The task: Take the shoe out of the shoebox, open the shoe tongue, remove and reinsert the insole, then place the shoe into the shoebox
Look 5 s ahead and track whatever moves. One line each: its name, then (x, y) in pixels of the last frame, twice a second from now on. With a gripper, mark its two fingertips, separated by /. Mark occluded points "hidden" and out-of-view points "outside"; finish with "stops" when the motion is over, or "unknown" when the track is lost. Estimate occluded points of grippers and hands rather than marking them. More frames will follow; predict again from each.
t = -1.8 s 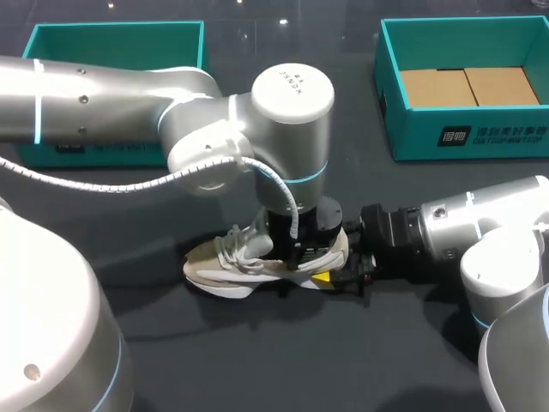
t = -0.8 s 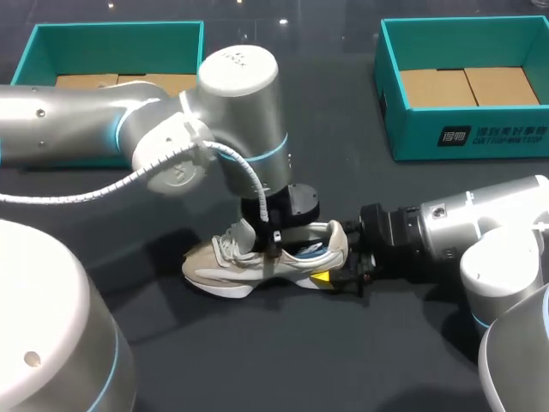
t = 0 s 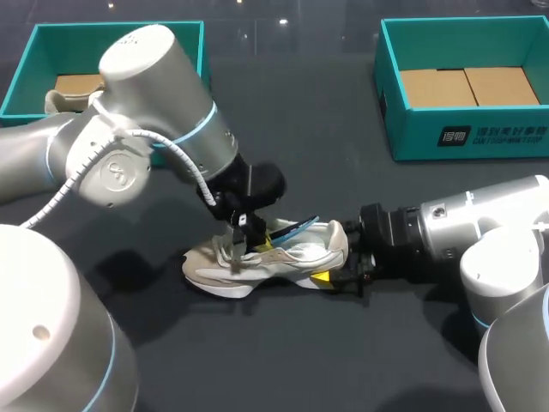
black and blue insole: (257, 249) (264, 248) (271, 248) (278, 247) (278, 247) (280, 244) (284, 236) (289, 235) (290, 239) (291, 237) (299, 229)
robot's left gripper: (267, 249)/(267, 250) (268, 240)/(268, 242) (286, 230)/(286, 231) (299, 223)/(305, 253) (300, 226)/(306, 253) (312, 230)/(316, 245) (320, 223)/(320, 225) (324, 214)/(327, 226) (311, 219)/(320, 249) (319, 219)/(326, 237) (331, 219)/(332, 222)

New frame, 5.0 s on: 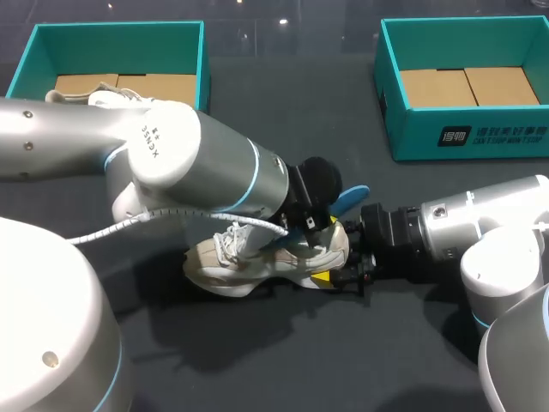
black and blue insole: (299, 229) (316, 195) (312, 179) (319, 159) (321, 138) (316, 121) (302, 123) (277, 140) (270, 145) stops
robot's left gripper: (331, 219)/(332, 222) (349, 183)/(350, 185) (340, 172)/(341, 174) (365, 132)/(366, 133) (351, 119)/(352, 120) (340, 101)/(340, 102) (331, 93)/(332, 93) (302, 114)/(302, 115) (296, 117)/(296, 118) stops
robot's right gripper: (313, 279)/(313, 245) (313, 279)/(313, 245) (313, 279)/(313, 245) (313, 279)/(313, 245) (313, 279)/(313, 245) (313, 279)/(313, 245) (313, 279)/(313, 245) (313, 279)/(313, 245) (316, 280)/(318, 243) (337, 278)/(340, 240) (342, 261)/(345, 224)

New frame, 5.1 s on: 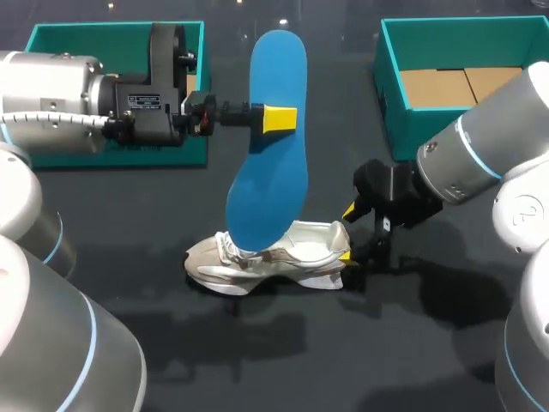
beige and white sneaker: (269, 257) (269, 257) (269, 257) (269, 257) (269, 257) (269, 257) (268, 257) (267, 254) (266, 245) (274, 245) (277, 242)
robot's right gripper: (342, 262)/(346, 224) (326, 260)/(332, 221) (318, 256)/(325, 217) (312, 255)/(318, 216) (302, 234)/(304, 196) (292, 243)/(292, 207) (295, 248)/(295, 226) (296, 240)/(296, 238) (295, 237)/(296, 236) (306, 237)/(307, 236) (306, 243)/(308, 242)

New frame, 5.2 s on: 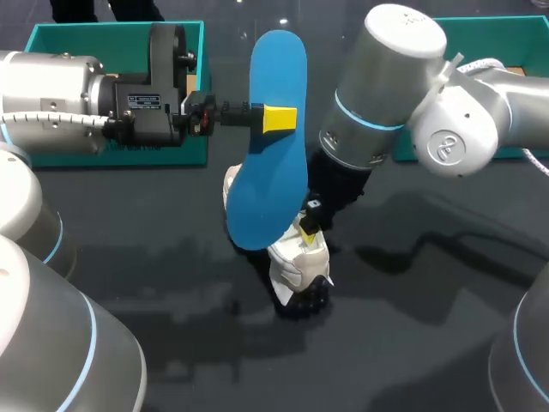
beige and white sneaker: (279, 240) (286, 242) (287, 245) stops
black and blue insole: (269, 145) (269, 145) (269, 145) (269, 145) (269, 145) (269, 145) (269, 144) (271, 134) (276, 119) (274, 123) (268, 124)
robot's left gripper: (295, 117)/(296, 118) (295, 117)/(296, 118) (295, 117)/(296, 118) (295, 117)/(296, 118) (295, 117)/(296, 118) (295, 117)/(296, 118) (295, 117)/(296, 118) (297, 107)/(297, 109) (301, 112)/(301, 115) (291, 126)/(291, 130) (291, 136)/(291, 139)
robot's right gripper: (306, 242)/(308, 241) (304, 251)/(306, 251) (307, 257)/(309, 257) (310, 260)/(312, 260) (303, 258)/(314, 259) (302, 243)/(343, 248) (313, 219)/(351, 234) (333, 205)/(363, 226) (346, 190)/(365, 217) (348, 160)/(358, 194) (345, 153)/(354, 189)

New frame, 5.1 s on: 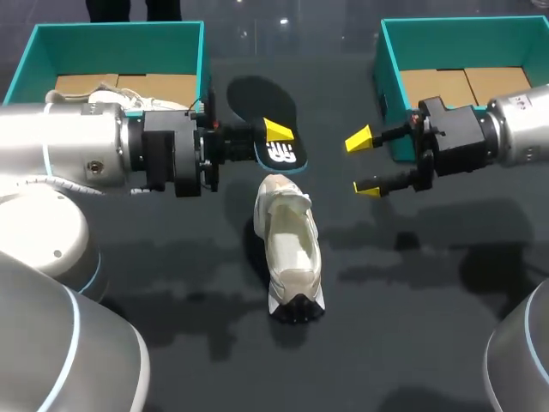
black and blue insole: (268, 123) (266, 135) (277, 140) (289, 146) (290, 148) (286, 142) (287, 150) (287, 155) stops
robot's left gripper: (292, 139)/(291, 142) (286, 157)/(286, 159) (292, 162)/(292, 165) (313, 167)/(312, 169) (314, 167)/(314, 170) (310, 168)/(310, 170) (274, 139)/(268, 165) (251, 122)/(233, 159) (277, 75)/(241, 111) (306, 50)/(258, 83) (322, 56)/(266, 75)
robot's right gripper: (346, 151)/(353, 187) (328, 129)/(334, 168) (322, 118)/(328, 155) (301, 116)/(308, 154) (291, 132)/(294, 148) (288, 139)/(288, 142) (288, 145)/(289, 148) (289, 150)/(290, 153) stops

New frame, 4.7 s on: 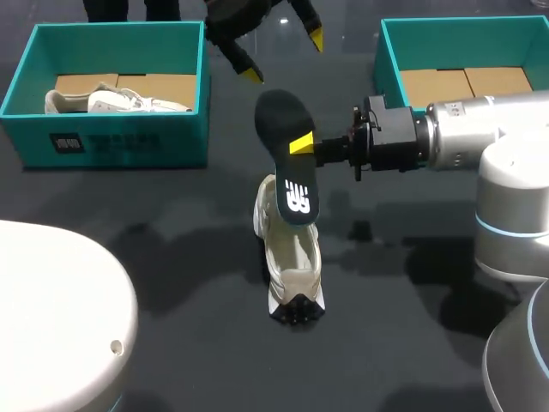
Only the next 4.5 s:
black and blue insole: (287, 155) (287, 155) (287, 155) (287, 155) (287, 155) (287, 155) (287, 155) (287, 155) (280, 167) (275, 172)
robot's left gripper: (315, 50)/(265, 79) (316, 58)/(259, 69) (309, 71)/(250, 67) (274, 80)/(215, 88) (260, 75)/(209, 101) (233, 97)/(188, 130) (232, 116)/(199, 152) (230, 123)/(214, 164) (247, 128)/(243, 169) (267, 147)/(264, 167)
robot's right gripper: (289, 150)/(290, 153) (289, 150)/(289, 153) (289, 150)/(289, 153) (289, 150)/(289, 153) (289, 150)/(289, 153) (289, 150)/(289, 153) (289, 150)/(290, 153) (289, 150)/(290, 153) (280, 160)/(280, 163) (275, 166)/(276, 168)

